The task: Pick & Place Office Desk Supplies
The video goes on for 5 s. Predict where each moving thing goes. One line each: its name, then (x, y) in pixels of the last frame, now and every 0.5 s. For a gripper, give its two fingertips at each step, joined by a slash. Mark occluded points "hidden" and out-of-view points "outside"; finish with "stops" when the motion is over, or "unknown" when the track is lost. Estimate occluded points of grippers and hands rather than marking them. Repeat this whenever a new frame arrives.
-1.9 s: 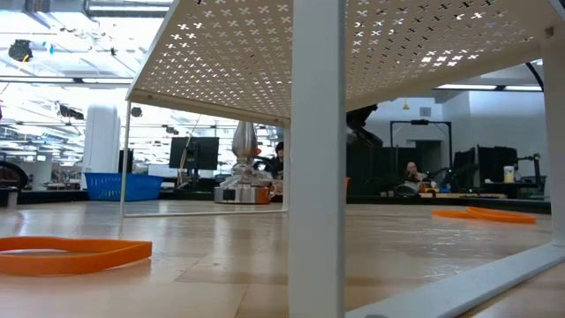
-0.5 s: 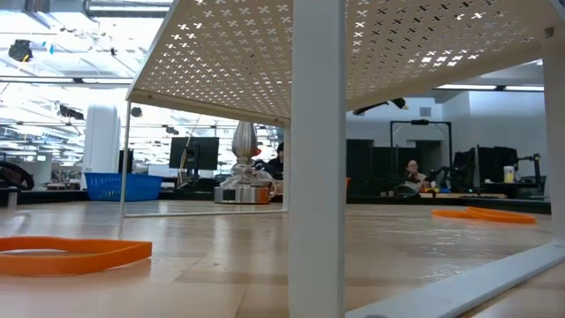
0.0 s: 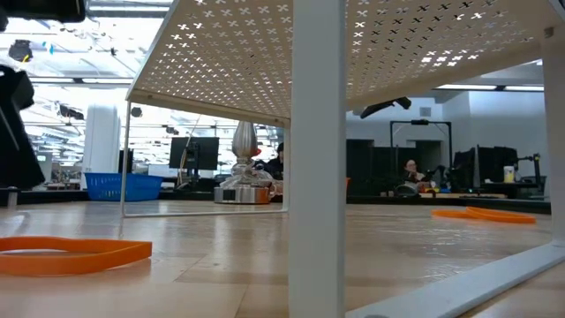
left gripper: (35, 185)/(0, 191) (41, 240)/(0, 246) (64, 241)/(44, 245) outside outside outside outside outside outside outside outside

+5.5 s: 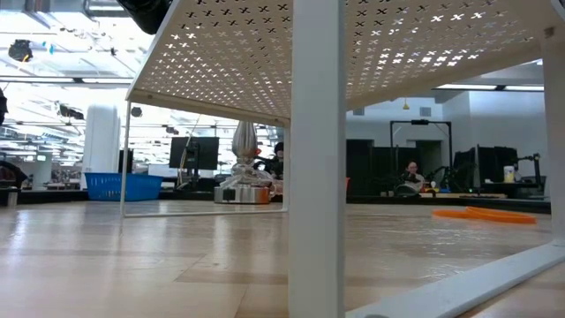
right gripper: outside outside outside outside outside outside outside outside (443, 178)/(464, 179) (457, 205)/(479, 203) (462, 213)/(472, 211)

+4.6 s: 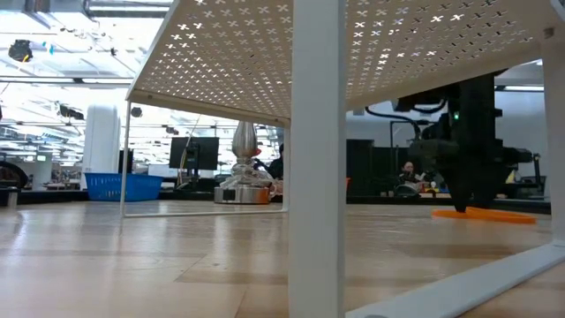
orange rubber band: (463, 214) (463, 214) (393, 149) hidden hidden hidden hidden hidden hidden hidden hidden
right gripper: (461, 212)/(483, 209) (462, 213)/(470, 212) (394, 143)/(399, 144) outside outside outside outside outside (447, 142)/(460, 147) (491, 181)/(507, 179) (495, 209)/(514, 210)

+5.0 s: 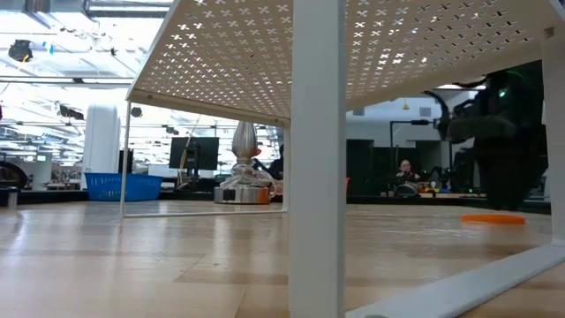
orange rubber band: (493, 218) (493, 218) (483, 207) (437, 159) hidden hidden hidden hidden hidden hidden hidden
right gripper: (495, 209)/(514, 210) (499, 218)/(516, 216) (486, 202)/(492, 201) (430, 136)/(435, 136) outside outside outside outside outside outside outside

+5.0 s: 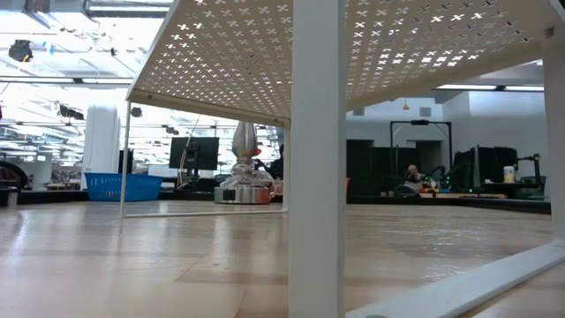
teal cloth: hidden hidden hidden hidden hidden (546, 91) (537, 80) (527, 68) (514, 57) (487, 58) (469, 63)

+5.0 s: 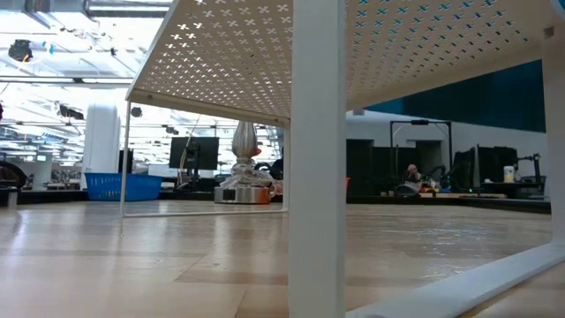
teal cloth: (468, 64) (451, 59) (444, 54) (433, 49) (414, 42) (400, 36) (389, 31) (377, 26) (375, 23) stops
white perforated metal shelf: (332, 102) (314, 101) stops

